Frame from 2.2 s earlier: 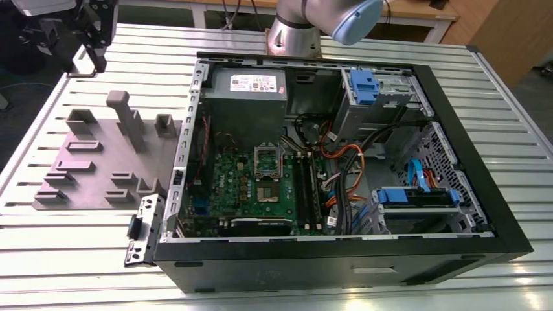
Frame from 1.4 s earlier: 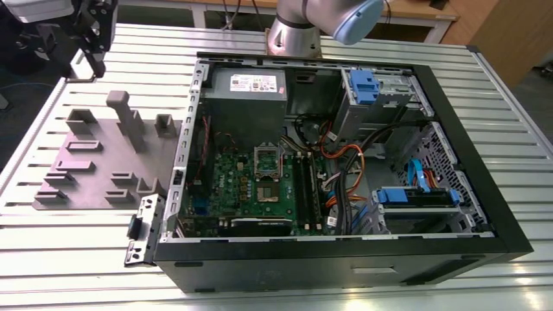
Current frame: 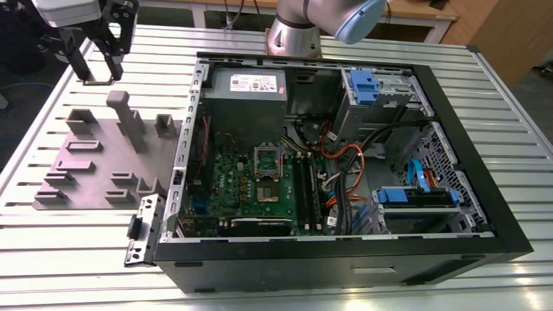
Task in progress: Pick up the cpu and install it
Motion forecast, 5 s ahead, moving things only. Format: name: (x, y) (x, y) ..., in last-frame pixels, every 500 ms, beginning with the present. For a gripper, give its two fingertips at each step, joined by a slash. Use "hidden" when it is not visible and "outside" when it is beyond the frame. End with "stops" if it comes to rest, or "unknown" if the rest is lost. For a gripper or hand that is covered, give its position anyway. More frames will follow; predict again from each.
square silver CPU: (99, 75) (99, 75) (100, 76) (101, 78) (105, 80) (109, 82) (112, 85) (115, 88) (121, 89) (126, 90) (129, 90)
gripper: (120, 82)/(91, 82) (120, 82)/(91, 82) (119, 83)/(90, 83) (122, 84)/(93, 84) (127, 85)/(98, 85) (130, 87)/(101, 87) (131, 92)/(101, 92) (135, 94)/(105, 94) (141, 95)/(111, 95) (147, 96)/(118, 96) (152, 96)/(122, 96)

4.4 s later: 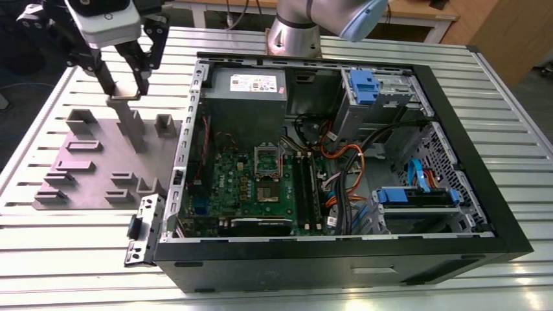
square silver CPU: (125, 90) (128, 90) (131, 91) (132, 91) (132, 92) (130, 94) (133, 96) (135, 97) (137, 97) (140, 97) (142, 97)
gripper: (146, 96)/(116, 96) (152, 96)/(122, 96) (152, 96)/(122, 96) (152, 96)/(122, 96) (152, 97)/(122, 97) (151, 100)/(121, 100) (152, 102)/(122, 102) (157, 102)/(127, 102) (159, 102)/(129, 102) stops

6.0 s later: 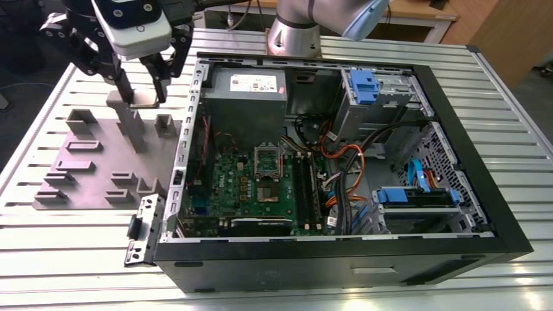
square silver CPU: (145, 98) (146, 98) (148, 98) (149, 98) (150, 98) (150, 98) (153, 98) (157, 99) (162, 100) (169, 103) (173, 105)
gripper: (164, 103)/(134, 103) (166, 103)/(136, 103) (167, 103)/(137, 103) (168, 103)/(139, 103) (169, 103)/(139, 103) (169, 103)/(140, 103) (172, 103)/(142, 103) (176, 103)/(147, 104) (181, 105)/(152, 105) (187, 108)/(158, 108) (194, 111)/(164, 111)

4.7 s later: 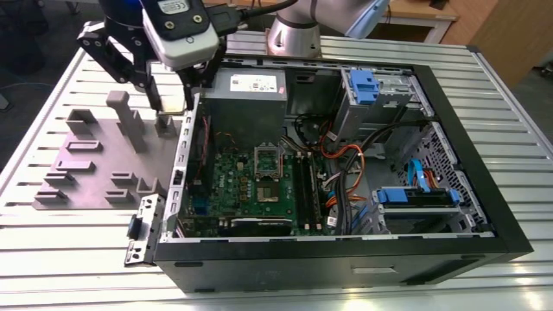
square silver CPU: (172, 105) (174, 106) (176, 107) (177, 107) (178, 107) (178, 108) (179, 110) (179, 112) (186, 115) (195, 116) (205, 117)
gripper: (191, 109)/(161, 109) (195, 112)/(165, 112) (195, 112)/(165, 112) (196, 112)/(166, 112) (197, 112)/(167, 112) (198, 112)/(168, 112) (199, 113)/(169, 113) (198, 117)/(168, 117) (202, 120)/(172, 120) (213, 121)/(183, 121) (224, 121)/(194, 122)

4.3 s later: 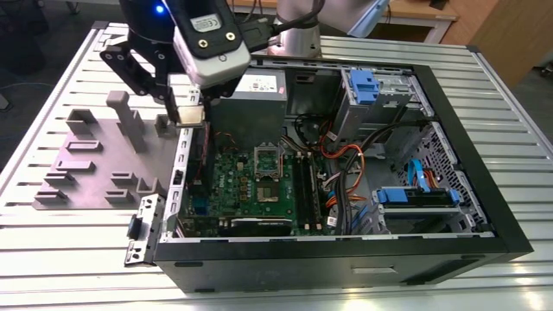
square silver CPU: (191, 116) (201, 117) (211, 118) (223, 118) (238, 119) (253, 119) (268, 119) (276, 119) (280, 117) (284, 116) (285, 116)
gripper: (209, 120)/(179, 120) (219, 121)/(190, 121) (229, 122)/(200, 122) (241, 122)/(212, 122) (253, 122)/(224, 123) (270, 123)/(242, 123) (287, 123)/(259, 123) (294, 120)/(267, 121) (299, 119)/(271, 119) stops

